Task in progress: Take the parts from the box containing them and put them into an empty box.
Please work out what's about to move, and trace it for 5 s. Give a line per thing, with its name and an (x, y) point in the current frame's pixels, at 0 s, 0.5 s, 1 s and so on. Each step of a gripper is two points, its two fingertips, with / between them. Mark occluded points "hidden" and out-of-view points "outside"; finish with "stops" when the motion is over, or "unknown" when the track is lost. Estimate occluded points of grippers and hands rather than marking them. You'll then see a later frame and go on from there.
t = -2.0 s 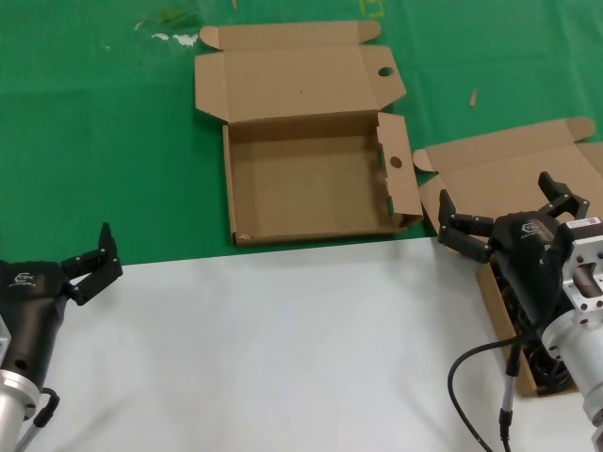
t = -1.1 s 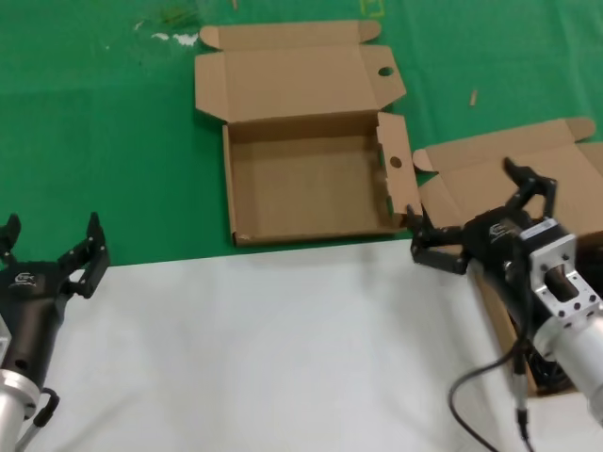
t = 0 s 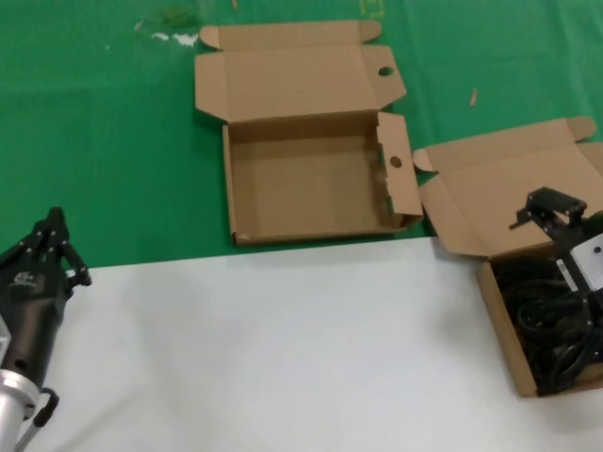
bundled black power cable: (571, 315) (571, 315) (568, 309) (562, 296) (556, 282) (485, 241) (373, 182) (293, 154) (283, 172) (304, 189) (308, 192)
robot's right gripper: (567, 325)/(519, 234) (588, 334)/(541, 251) (583, 332)/(549, 266) (570, 320)/(551, 280) (569, 301)/(562, 284) (483, 240)/(480, 225) (330, 164)/(329, 150) (303, 150)/(301, 136) (312, 154)/(310, 128) (324, 167)/(341, 108) (313, 185)/(354, 99)

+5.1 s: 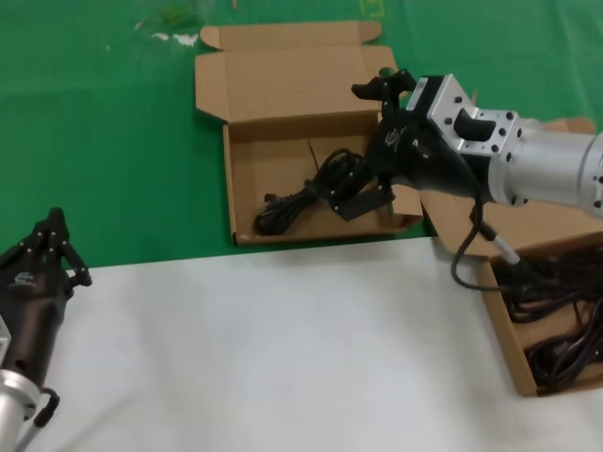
robot's left gripper: (51, 210)/(57, 210) (47, 210)/(60, 210) (31, 213)/(75, 212) (13, 218)/(89, 217) outside/(100, 223) stops
robot's right gripper: (309, 184)/(351, 99) (295, 177)/(353, 90) (306, 162)/(380, 88) (344, 156)/(430, 101) (401, 170)/(494, 138) (446, 194)/(542, 176) stops

